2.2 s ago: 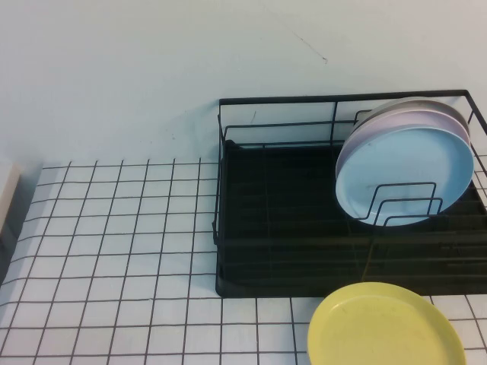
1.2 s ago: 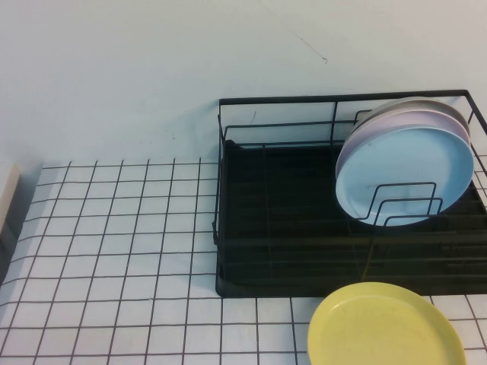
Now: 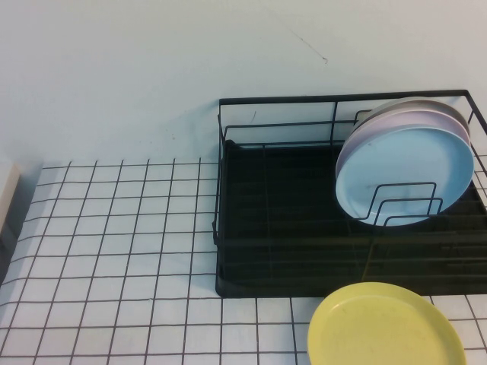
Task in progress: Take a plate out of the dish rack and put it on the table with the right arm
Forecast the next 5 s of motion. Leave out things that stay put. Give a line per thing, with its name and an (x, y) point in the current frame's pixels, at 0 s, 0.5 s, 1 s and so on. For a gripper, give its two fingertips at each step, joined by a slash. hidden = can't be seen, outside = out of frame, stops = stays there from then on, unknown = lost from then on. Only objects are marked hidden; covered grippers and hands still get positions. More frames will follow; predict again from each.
light blue plate: (405, 176) (405, 176) (405, 176) (405, 176) (405, 176) (405, 176) (405, 176) (404, 176) (404, 176) (400, 174) (395, 149)
right gripper: outside outside outside outside outside outside outside outside outside (449, 192)/(446, 168) (448, 182)/(454, 172)

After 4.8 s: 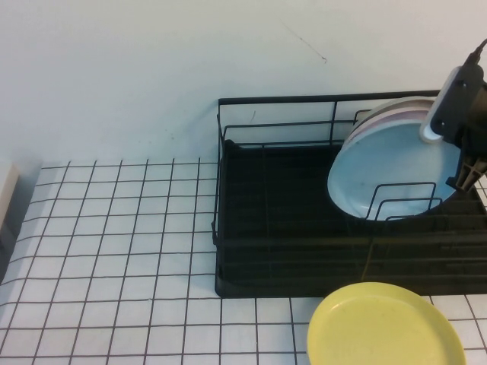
light blue plate: (396, 171) (395, 124) (393, 164) (390, 279) (391, 341) (388, 344) stops
right gripper: (448, 182)/(454, 172) outside outside (447, 318)/(452, 328) (447, 321)/(453, 331) outside outside outside outside outside outside

